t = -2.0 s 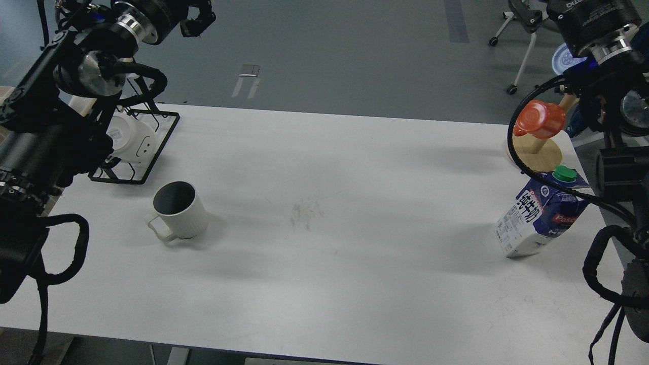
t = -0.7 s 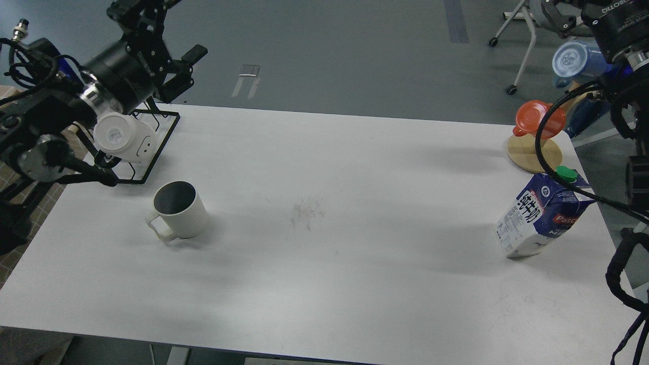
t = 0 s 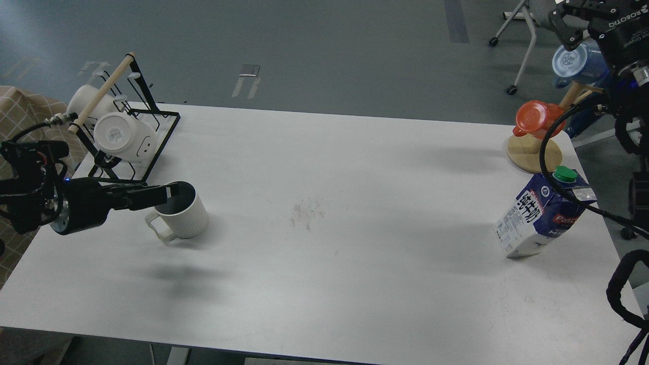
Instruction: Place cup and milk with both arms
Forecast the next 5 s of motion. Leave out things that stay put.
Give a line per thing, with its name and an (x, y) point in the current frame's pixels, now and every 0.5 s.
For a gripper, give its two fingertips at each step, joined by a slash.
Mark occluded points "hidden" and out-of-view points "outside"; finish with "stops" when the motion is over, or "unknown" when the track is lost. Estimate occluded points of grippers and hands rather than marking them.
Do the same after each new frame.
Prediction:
white mug with dark interior: (180, 211) (180, 211) (183, 212) (212, 190) (307, 204) (310, 218) (307, 222) stops
left gripper: (168, 196)/(175, 189) (162, 195)/(168, 187) (173, 204)/(175, 198) (193, 180)/(197, 173) (290, 190)/(295, 183) (298, 205)/(302, 197) (296, 212)/(307, 195) (234, 103)/(250, 73) (178, 18)/(148, 0) (156, 19)/(101, 0) (159, 18)/(101, 0)
right gripper: outside outside outside outside (582, 5)/(639, 0) (588, 5)/(643, 0) (599, 9)/(647, 15) outside outside (570, 239)/(631, 234) (518, 248)/(573, 243)

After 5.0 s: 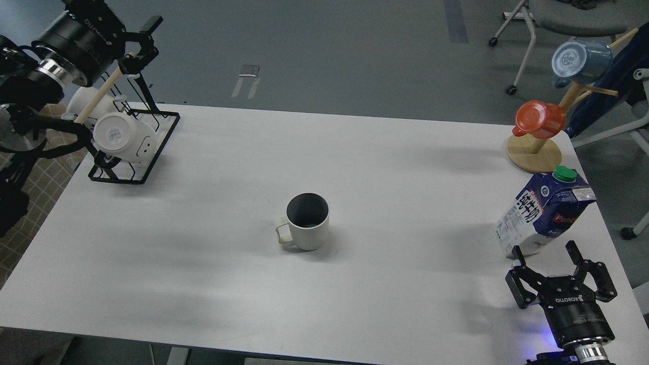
blue and white milk carton: (542, 214) (542, 214) (542, 210) (493, 200) (422, 192) (361, 196) (348, 202) (357, 201) stops
left gripper: (159, 18)/(101, 0) (158, 23)/(101, 0) (163, 25)/(105, 0) (158, 30)/(101, 0) (151, 36)/(95, 0) (143, 42)/(90, 0) (142, 50)/(100, 0) (146, 53)/(108, 0) (153, 37)/(110, 0) (158, 7)/(102, 0) outside
right gripper: (516, 248)/(571, 243) (527, 224)/(579, 221) (529, 200)/(577, 210) (485, 199)/(521, 200) (419, 201)/(449, 189) (363, 210)/(388, 191) (350, 220)/(376, 197) (341, 223)/(387, 194) (401, 172)/(447, 138) (488, 75)/(552, 40) outside

